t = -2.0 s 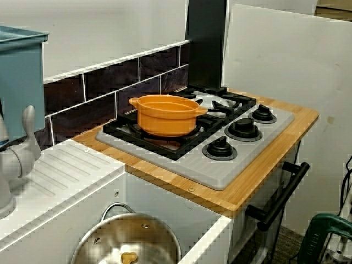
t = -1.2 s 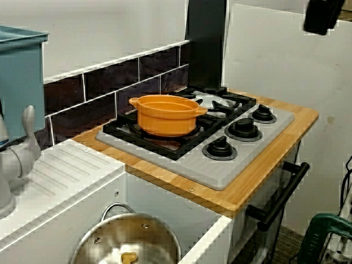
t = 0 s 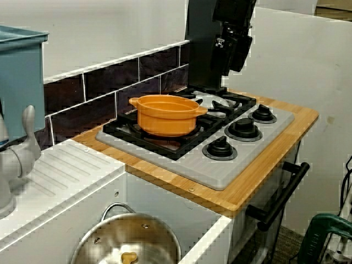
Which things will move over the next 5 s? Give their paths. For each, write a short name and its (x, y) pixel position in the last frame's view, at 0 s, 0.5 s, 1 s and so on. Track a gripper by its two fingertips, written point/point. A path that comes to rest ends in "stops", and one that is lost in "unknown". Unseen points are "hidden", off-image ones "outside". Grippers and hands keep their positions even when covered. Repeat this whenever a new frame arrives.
orange pot: (168, 115) (168, 115) (168, 115) (168, 115) (168, 115) (168, 115) (167, 115) (167, 115) (169, 119) (175, 117) (188, 104)
black robot gripper: (219, 73)/(234, 70) (207, 79)/(222, 75) (195, 84)/(210, 81) (182, 90)/(199, 86) (176, 96)/(192, 92) (172, 102)/(189, 98) (173, 106)/(189, 101) (174, 109)/(190, 105) (179, 111)/(188, 107) (186, 106)/(191, 103) (197, 93)/(203, 89)

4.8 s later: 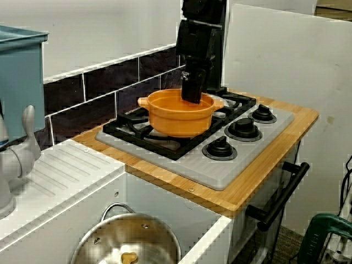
orange pot: (180, 112) (198, 91) (217, 70) (230, 62) (240, 63) (238, 68) (227, 75) (218, 82) (219, 86) stops
black robot gripper: (190, 101)/(196, 98) (208, 80)/(213, 77) (226, 58)/(231, 55) (239, 50)/(244, 47) (249, 52)/(254, 49) (247, 56)/(252, 53) (236, 61)/(241, 58) (227, 65)/(233, 62) (228, 62)/(240, 57) (226, 55)/(240, 49) (223, 60)/(236, 54)

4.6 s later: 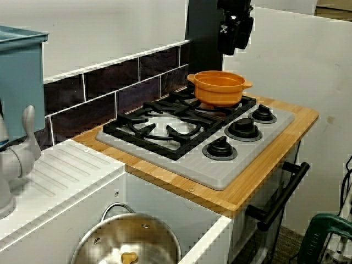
orange pot: (219, 88) (219, 88) (219, 88) (219, 88) (219, 88) (219, 88) (220, 82) (220, 67) (221, 51) (195, 66) (177, 77)
black robot gripper: (225, 53)/(239, 47) (222, 62)/(235, 56) (219, 71)/(231, 64) (216, 82)/(227, 75) (213, 88)/(223, 82) (211, 93)/(218, 87) (209, 89)/(215, 84) (210, 72)/(215, 68) (211, 56)/(216, 52) (187, 71)/(192, 67) (170, 84)/(174, 79)

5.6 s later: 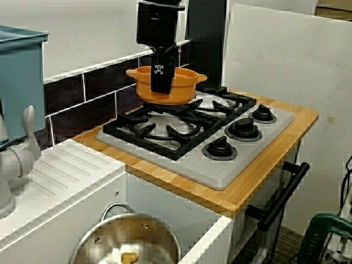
orange pot: (166, 85) (169, 91) (172, 97) (172, 101) (172, 105) (171, 108) stops
black robot gripper: (160, 92)/(164, 86) (163, 98)/(167, 92) (166, 103)/(169, 98) (168, 107)/(172, 100) (169, 108)/(174, 99) (170, 110)/(177, 99) (178, 90)/(186, 80) (184, 71)/(194, 61) (179, 75)/(189, 66) (174, 79)/(184, 71) (171, 84)/(181, 76)

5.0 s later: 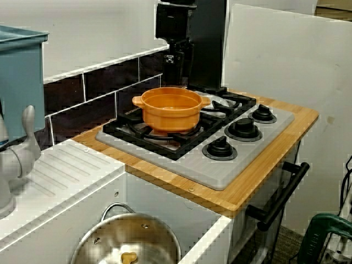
orange pot: (171, 109) (171, 111) (170, 113) (170, 115) (173, 112) (180, 99) (190, 80) (204, 77) (217, 74) (231, 71) (229, 75)
black robot gripper: (171, 84)/(181, 76) (173, 90)/(181, 83) (175, 96)/(181, 91) (177, 102)/(180, 98) (180, 98)/(183, 95) (187, 85)/(190, 81) (196, 67)/(200, 63) (211, 64)/(214, 60) (226, 62)/(229, 58) (240, 59)/(243, 55) (237, 63)/(241, 58)

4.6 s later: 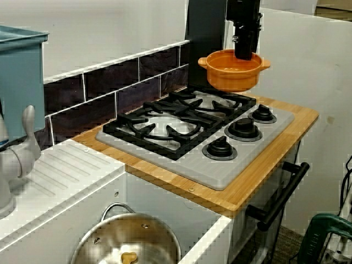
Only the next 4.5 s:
orange pot: (234, 70) (228, 76) (221, 83) (219, 87) (218, 90) stops
black robot gripper: (243, 59)/(246, 55) (236, 63)/(240, 59) (228, 68)/(234, 64) (227, 67)/(233, 62) (228, 62)/(238, 55) (229, 60)/(240, 52) (225, 68)/(236, 60) (221, 76)/(232, 68) (217, 84)/(228, 76) (215, 91)/(225, 84)

